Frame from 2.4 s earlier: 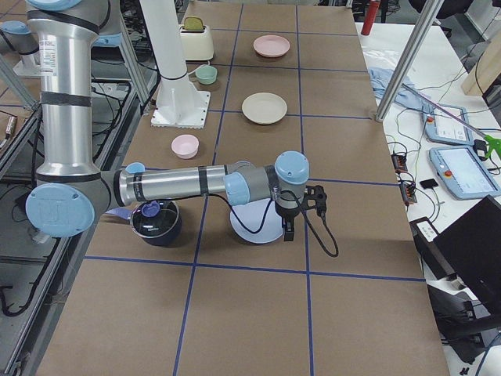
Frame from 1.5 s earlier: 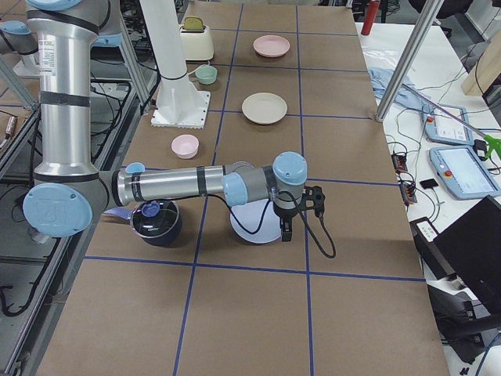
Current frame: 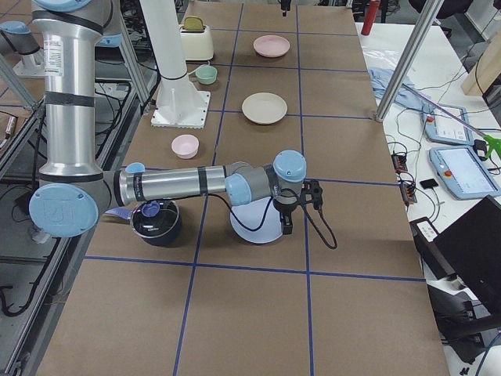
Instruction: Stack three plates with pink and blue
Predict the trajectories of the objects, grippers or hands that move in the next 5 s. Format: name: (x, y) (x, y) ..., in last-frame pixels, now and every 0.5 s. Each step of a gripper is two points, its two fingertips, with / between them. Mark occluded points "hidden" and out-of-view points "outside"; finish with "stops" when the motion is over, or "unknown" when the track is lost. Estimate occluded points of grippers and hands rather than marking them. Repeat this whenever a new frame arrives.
pink plate: (272, 46) (272, 46) (272, 46) (272, 46) (271, 47) (275, 48) (282, 50) (276, 66) (267, 84) (263, 95) (264, 100)
robot's left gripper: (288, 12)/(285, 17) (282, 28)/(279, 33) (278, 32)/(276, 37) (277, 35)/(275, 38) (275, 39)/(273, 41) (275, 40)/(275, 41) (283, 40)/(282, 40) (274, 62)/(274, 63) (266, 79)/(266, 79) (264, 85)/(264, 86) (264, 86)/(264, 88)

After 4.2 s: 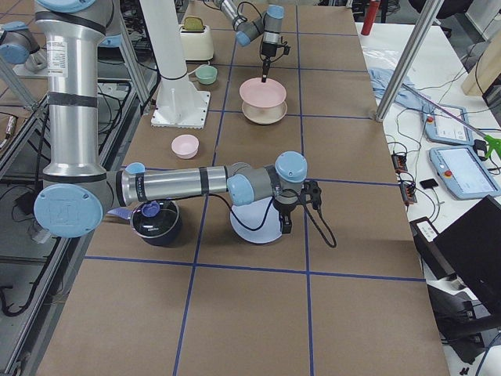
pink plate: (263, 92) (264, 97) (264, 102) (265, 107) stops
blue plate: (258, 220) (258, 220) (258, 220) (258, 220) (258, 217) (258, 215) (266, 183) (274, 150) (282, 116) (274, 105) (264, 100)
robot's left gripper: (264, 83)/(264, 83) (264, 87)/(264, 87) (265, 84)/(264, 86) (266, 79)/(266, 81) (267, 78)/(267, 80) (267, 77)/(267, 78) (266, 76)/(267, 77) (268, 74)/(268, 75) (276, 63)/(276, 64) (281, 55)/(281, 56) (281, 55)/(282, 56)
robot's right gripper: (280, 206)/(283, 229) (279, 206)/(283, 229) (278, 206)/(281, 229) (274, 217)/(277, 240) (272, 229)/(274, 252) (271, 237)/(271, 247) (271, 230)/(271, 231) (279, 185)/(279, 186) (277, 134)/(276, 135) (260, 117)/(259, 118) (256, 113)/(255, 114)

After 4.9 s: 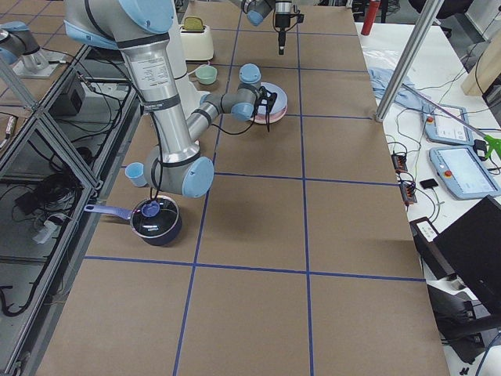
robot's left gripper: (281, 55)/(282, 56) (281, 55)/(282, 56) (283, 54)/(283, 55) (285, 49)/(282, 51) (290, 29)/(285, 34) (294, 14)/(288, 20) (297, 1)/(290, 8) stops
robot's right gripper: (256, 113)/(255, 114) (257, 113)/(256, 116) (264, 112)/(257, 127) (273, 145)/(267, 162) (283, 182)/(280, 203) (286, 227)/(289, 252) (289, 231)/(293, 257) (289, 230)/(293, 256) (289, 229)/(292, 255) (288, 225)/(291, 251) (288, 225)/(291, 251)

